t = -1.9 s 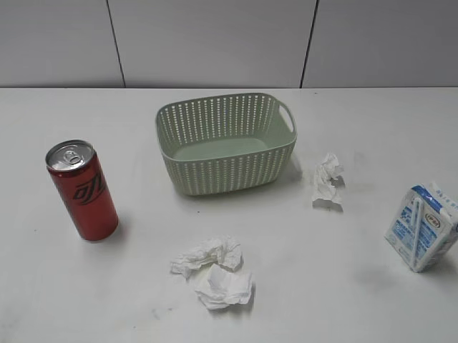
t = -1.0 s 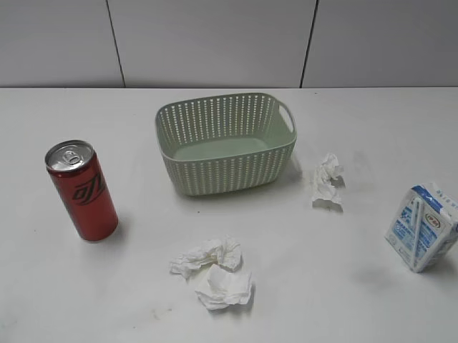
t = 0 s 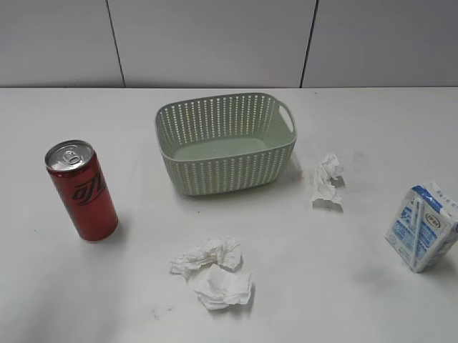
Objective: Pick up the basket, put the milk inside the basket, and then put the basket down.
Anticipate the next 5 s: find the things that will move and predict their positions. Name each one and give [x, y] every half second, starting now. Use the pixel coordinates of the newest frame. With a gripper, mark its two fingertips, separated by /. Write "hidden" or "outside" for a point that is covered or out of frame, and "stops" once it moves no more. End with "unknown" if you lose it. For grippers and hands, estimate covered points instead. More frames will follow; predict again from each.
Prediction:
green perforated basket: [226, 143] [226, 143] [226, 143] [226, 143] [226, 143] [241, 135] [228, 124] [245, 123] [265, 122] [261, 140] [264, 154]
robot's left gripper: outside [61, 57]/[98, 57] [135, 106]/[167, 103] [146, 149]/[176, 144] [156, 161]/[180, 155] [181, 150]/[182, 150] [164, 137]/[164, 137] [161, 120]/[162, 119] [184, 129]/[185, 129] [184, 141]/[185, 141] [177, 146]/[178, 146]

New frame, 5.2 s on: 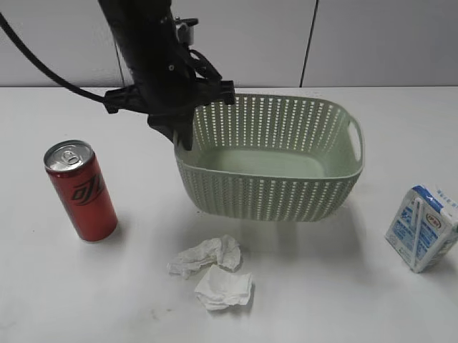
green perforated basket: [268, 156] [267, 156] [266, 156] [266, 155] [277, 152] [287, 146] [281, 146] [273, 154] [260, 156] [245, 150] [242, 140]
blue and white milk carton: [424, 227] [424, 227] [424, 227] [430, 198] [445, 91] [321, 82] [297, 129] [287, 142] [274, 146] [259, 138] [255, 127]
robot's left gripper: [187, 149]/[188, 149] [185, 148]/[186, 148] [186, 147]/[186, 147] [185, 147]/[186, 147] [195, 148]/[196, 148] [204, 145]/[204, 145] [199, 144]/[199, 144] [190, 150]/[191, 150] [187, 153]/[188, 153] [172, 146]/[173, 146] [172, 128]/[173, 128]
robot's right gripper: outside [434, 207]/outside [411, 229]/[445, 218] [420, 216]/[437, 212] [452, 80]/outside [307, 72]/[326, 65] [283, 129]/[299, 121] [271, 133]/[306, 116] [337, 96]/[377, 85] outside outside

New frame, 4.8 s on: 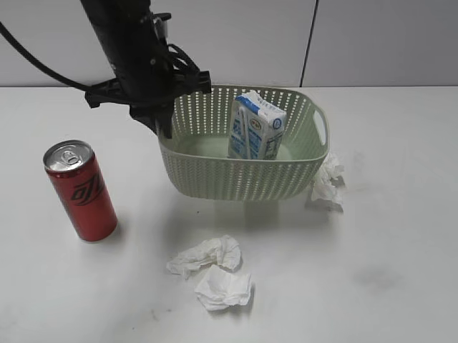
blue and white milk carton: [256, 129] [253, 123] [251, 123] [249, 129] [248, 134] [253, 133] [257, 132] stops
robot's left gripper: [169, 137]/[170, 137] [168, 131]/[169, 131] [177, 142]/[177, 142] [177, 145]/[177, 145] [174, 142]/[174, 142] [175, 137]/[204, 132] [137, 69]/[178, 59] [13, 23]/[54, 12] outside outside outside

